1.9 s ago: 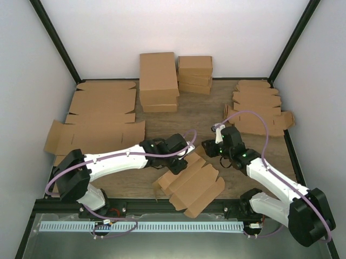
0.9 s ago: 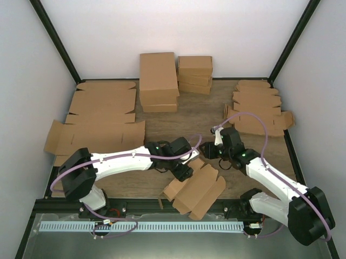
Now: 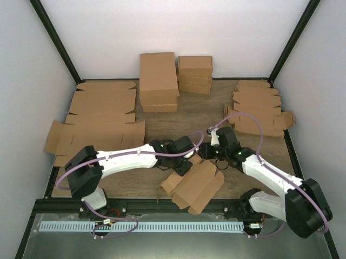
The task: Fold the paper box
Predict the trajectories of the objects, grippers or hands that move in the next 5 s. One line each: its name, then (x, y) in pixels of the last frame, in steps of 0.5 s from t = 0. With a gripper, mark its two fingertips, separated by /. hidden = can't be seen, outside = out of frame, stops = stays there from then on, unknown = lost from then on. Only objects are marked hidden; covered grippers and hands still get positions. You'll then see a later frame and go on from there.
brown cardboard box blank: (193, 181) (179, 175) (181, 176) (187, 179) (196, 186) (198, 191) (195, 192) (194, 192) (194, 192) (191, 184) (180, 159)
robot's left gripper: (181, 161)/(189, 168) (162, 147)/(171, 152) (166, 153)/(175, 157) (172, 158)/(180, 164) (180, 166)/(190, 172) (184, 165)/(196, 172) (185, 164)/(196, 172) (178, 168)/(186, 176) (174, 167)/(182, 174) (178, 169)/(178, 169) (164, 141)/(164, 141)
robot's right gripper: (195, 149)/(203, 148) (183, 140)/(191, 139) (188, 139)/(193, 138) (195, 144)/(196, 144) (201, 152)/(201, 152) (202, 154)/(202, 154) (202, 154)/(202, 154) (202, 154)/(202, 154) (201, 153)/(201, 153) (200, 152)/(200, 152) (189, 129)/(189, 129)

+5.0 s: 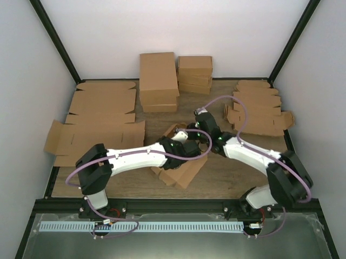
brown cardboard box blank: (180, 157) (181, 158) (181, 154) (183, 156) (187, 158) (186, 160) (184, 161) (184, 162) (186, 164) stops
robot's left gripper: (163, 139)/(163, 139) (166, 139)/(167, 139) (171, 144)/(171, 144) (174, 145)/(174, 145) (177, 146)/(182, 152) (176, 139)/(191, 151) (164, 128)/(173, 130) (171, 136)/(178, 137) (174, 138)/(180, 138) stops
robot's right gripper: (188, 127)/(188, 127) (189, 129)/(189, 129) (191, 137)/(192, 137) (193, 140)/(194, 140) (192, 141)/(193, 141) (190, 138)/(191, 138) (190, 138)/(191, 139) (189, 140)/(190, 140) (189, 144)/(192, 144) (195, 144)/(201, 144) (193, 134)/(201, 136)

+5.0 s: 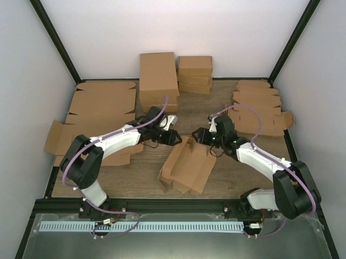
brown cardboard box blank: (187, 165) (187, 165) (187, 166) (187, 167) (188, 168) (189, 169) (180, 172) (175, 175) (174, 178) (173, 181) (172, 181)
robot's left gripper: (175, 139)/(181, 140) (175, 140)/(181, 140) (175, 140)/(181, 141) (176, 141)/(182, 142) (176, 142)/(182, 143) (177, 143)/(183, 144) (178, 144)/(184, 145) (180, 144)/(186, 145) (181, 145)/(186, 147) (182, 149)/(188, 151) (181, 149)/(187, 151)
robot's right gripper: (193, 134)/(201, 136) (192, 137)/(196, 138) (191, 140)/(195, 141) (196, 133)/(202, 134) (194, 126)/(197, 127) (192, 138)/(194, 139) (193, 145)/(196, 145) (197, 152)/(199, 151) (193, 156)/(196, 154) (192, 161)/(196, 158) (188, 165)/(194, 161)

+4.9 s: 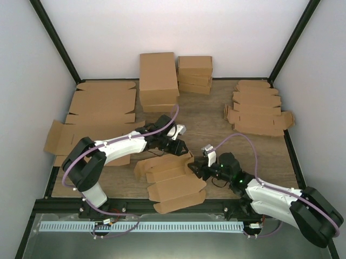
brown cardboard box blank: (172, 181) (173, 181) (174, 180) (179, 180) (179, 180) (179, 180) (176, 180) (175, 181) stops
robot's left gripper: (181, 149)/(187, 151) (181, 148)/(187, 150) (182, 146)/(188, 147) (182, 145)/(188, 146) (173, 140)/(183, 143) (150, 142)/(165, 145) (167, 141)/(178, 143) (173, 144)/(182, 146) (171, 146)/(182, 148) (167, 138)/(179, 140) (172, 147)/(181, 149)
robot's right gripper: (188, 165)/(194, 161) (186, 162)/(194, 157) (186, 159)/(193, 155) (190, 153)/(193, 152) (195, 152)/(195, 152) (192, 155)/(193, 155) (183, 153)/(184, 153) (180, 155)/(182, 154) stops

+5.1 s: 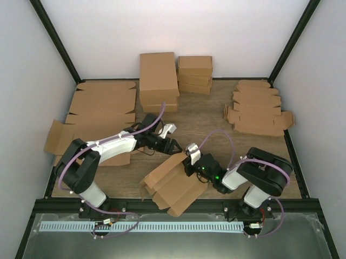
brown cardboard box blank: (174, 184) (174, 185) (173, 184) (172, 183) (169, 181) (170, 174) (177, 156) (179, 148) (180, 147) (179, 148) (174, 149)
robot's left gripper: (173, 149)/(181, 150) (174, 150)/(182, 152) (174, 150)/(183, 152) (175, 150)/(183, 151) (173, 154)/(184, 154) (168, 137)/(181, 137) (138, 130)/(152, 133) (141, 155)/(150, 154) (150, 148)/(157, 147) (157, 144)/(157, 144) (156, 138)/(156, 138)
robot's right gripper: (178, 156)/(180, 155) (177, 160)/(180, 157) (180, 159)/(182, 158) (181, 157)/(182, 157) (179, 155)/(180, 155) (181, 152)/(182, 152) (194, 148)/(194, 148) (199, 144)/(199, 144) (199, 144)/(200, 145) (198, 146)/(200, 147) (179, 150)/(191, 156)

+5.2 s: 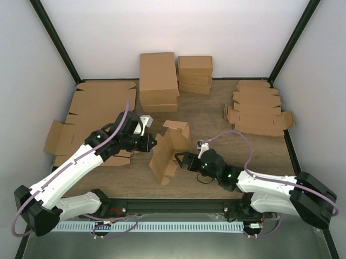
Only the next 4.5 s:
robot's left gripper: (156, 142)/(156, 142) (157, 145)/(158, 145) (154, 141)/(155, 141) (154, 143)/(155, 143) (154, 144)/(159, 145) (153, 131)/(160, 131) (159, 134)/(165, 133) (162, 138)/(167, 137) stops
robot's right gripper: (175, 155)/(186, 158) (185, 158)/(194, 159) (188, 145)/(196, 148) (185, 135)/(192, 139) (186, 137)/(190, 139) (186, 137)/(190, 139) (186, 137)/(190, 139) (186, 138)/(190, 140) (186, 139)/(192, 141) (193, 134)/(199, 134)

